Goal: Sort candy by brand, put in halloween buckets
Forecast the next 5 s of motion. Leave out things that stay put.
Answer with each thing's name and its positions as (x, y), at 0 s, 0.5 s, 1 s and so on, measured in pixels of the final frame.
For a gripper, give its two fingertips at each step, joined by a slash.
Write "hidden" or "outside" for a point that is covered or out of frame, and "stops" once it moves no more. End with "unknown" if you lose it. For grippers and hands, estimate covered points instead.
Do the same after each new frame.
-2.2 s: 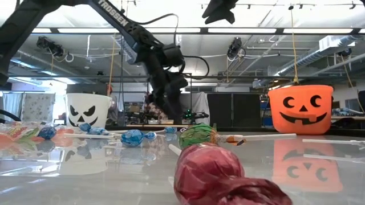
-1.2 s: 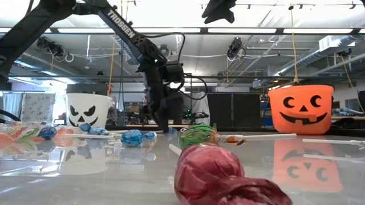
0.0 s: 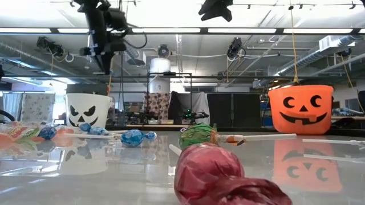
pink lollipop: hidden hidden hidden hidden hidden hidden hidden hidden hidden (174, 72) (172, 60)
robot's left gripper: (106, 75)/(107, 75) (102, 89)/(103, 89) (91, 100)/(92, 100) (88, 99)/(95, 99) (95, 70)/(102, 68) (116, 55)/(120, 51) (126, 52)/(130, 47) (130, 57)/(133, 52) (131, 64)/(135, 60) (141, 62)/(144, 57) (160, 56)/(163, 46)
robot's right gripper: (199, 13)/(201, 19) (198, 13)/(201, 19) (198, 13)/(201, 19) (204, 50)/(207, 55) (208, 87)/(212, 91) (208, 102)/(211, 104) (203, 117)/(208, 120) (194, 130)/(200, 135) (198, 142)/(201, 144) (184, 102)/(184, 102) (177, 61)/(177, 61)

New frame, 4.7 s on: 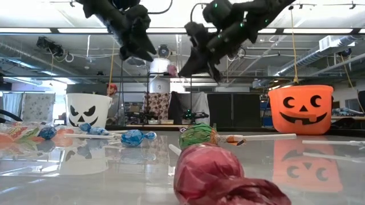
pink lollipop: (174, 72) (168, 51) (166, 46) (144, 57) (113, 73) (95, 86) (94, 94) hidden hidden hidden hidden
small reddish-brown lollipop: hidden hidden hidden hidden hidden hidden hidden (181, 101) (174, 73) (167, 48) (161, 25)
robot's left gripper: (153, 60)/(156, 53) (165, 52)/(169, 37) (166, 49)/(169, 39) (151, 58)/(154, 54) (102, 79)/(107, 78) (92, 89)/(97, 89) (90, 92)/(100, 92) (96, 78)/(106, 76) (115, 67)/(122, 58) (127, 47)/(132, 37) (143, 28)/(143, 13)
robot's right gripper: (179, 76)/(179, 76) (173, 55)/(173, 56) (169, 48)/(169, 48) (174, 58)/(178, 63) (184, 108)/(189, 111) (199, 133)/(202, 133) (203, 138)/(203, 138) (197, 121)/(197, 121) (178, 72)/(178, 72) (172, 57)/(172, 57) (164, 31)/(164, 31)

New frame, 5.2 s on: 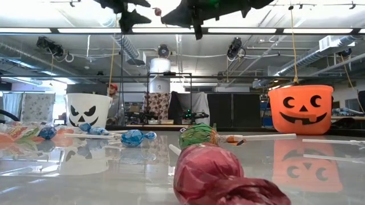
small reddish-brown lollipop: (160, 15) (159, 9) (159, 6) (133, 33) (105, 64) hidden hidden hidden hidden hidden hidden
robot's left gripper: (151, 21)/(151, 6) (158, 15)/outside (163, 11)/(162, 1) (161, 15)/(161, 10) (104, 61)/(107, 61) (94, 85)/(98, 85) (89, 99)/(93, 99) (87, 94)/(96, 95) (107, 48)/(114, 44) (123, 29)/(126, 19) (95, 52)/(92, 40)
robot's right gripper: (162, 21)/(162, 21) (161, 14)/(161, 14) (161, 13)/(161, 13) (161, 14)/(161, 15) (170, 41)/(173, 47) (169, 40)/(172, 46) (169, 40)/(172, 46) (171, 43)/(174, 49) (180, 47)/(183, 53) (199, 66)/(200, 73) (139, 95)/(145, 101)

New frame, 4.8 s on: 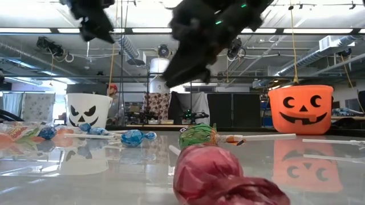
blue lollipop: (89, 128) (89, 128) (88, 113) (86, 58) (86, 51) (86, 50) (96, 56) hidden hidden hidden hidden
robot's left gripper: (113, 44)/(112, 33) (75, 63)/(68, 51) (78, 72)/(67, 60) (86, 68)/(72, 54) (95, 59)/(87, 46) (93, 58)/(89, 52) (99, 62)/(100, 60) (88, 77)/(92, 77) (92, 103)/(97, 103) (97, 93)/(106, 92) (97, 64)/(103, 61)
robot's right gripper: (164, 80)/(167, 87) (115, 120)/(122, 124) (116, 132)/(117, 132) (104, 63)/(105, 63) (102, 58)/(103, 58) (102, 57)/(102, 58) (122, 81)/(129, 87) (133, 88)/(140, 95) (140, 88)/(145, 96) (139, 101)/(142, 106) (119, 126)/(122, 128)

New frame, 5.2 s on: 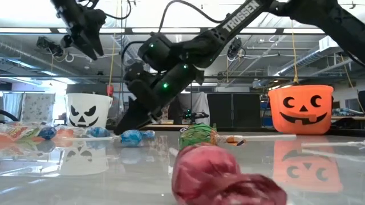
blue lollipop: (100, 132) (103, 132) (103, 92) (104, 60) (102, 54) (100, 51) (101, 60) (102, 67) hidden hidden hidden
robot's left gripper: (96, 60)/(102, 56) (91, 67)/(94, 60) (95, 76)/(95, 67) (107, 62)/(103, 49) (106, 58)/(102, 44) (106, 57)/(102, 46) (108, 64)/(108, 61) (93, 78)/(96, 77) (89, 100)/(94, 100) (87, 107)/(97, 107) (88, 95)/(98, 96)
robot's right gripper: (116, 135)/(119, 136) (118, 139)/(119, 139) (118, 93)/(118, 93) (121, 62)/(121, 62) (118, 60)/(118, 60) (114, 54)/(114, 54) (118, 59)/(123, 63) (128, 70)/(135, 78) (131, 73)/(138, 80) (133, 76)/(140, 83) (134, 77)/(141, 83)

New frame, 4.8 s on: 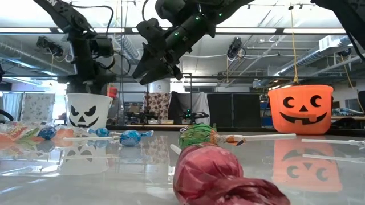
blue lollipop: (104, 133) (104, 133) (104, 133) (104, 133) (105, 132) (105, 109) (104, 88) (103, 79) (103, 69) (102, 67) (101, 64)
robot's left gripper: (87, 103)/(97, 103) (88, 91)/(97, 92) (88, 87)/(98, 87) (102, 73)/(109, 70) (104, 60)/(108, 54) (96, 82)/(97, 74) (105, 81)/(101, 69) (111, 77)/(109, 64) (108, 76)/(107, 68) (110, 74)/(110, 70) (104, 65)/(107, 63)
robot's right gripper: (134, 76)/(141, 83) (135, 77)/(142, 84) (135, 78)/(143, 85) (126, 114)/(132, 119) (120, 138)/(123, 138) (123, 131)/(123, 131) (121, 81)/(121, 81) (119, 79)/(119, 79) (116, 74)/(116, 74) (116, 73)/(116, 73) (133, 92)/(139, 96)

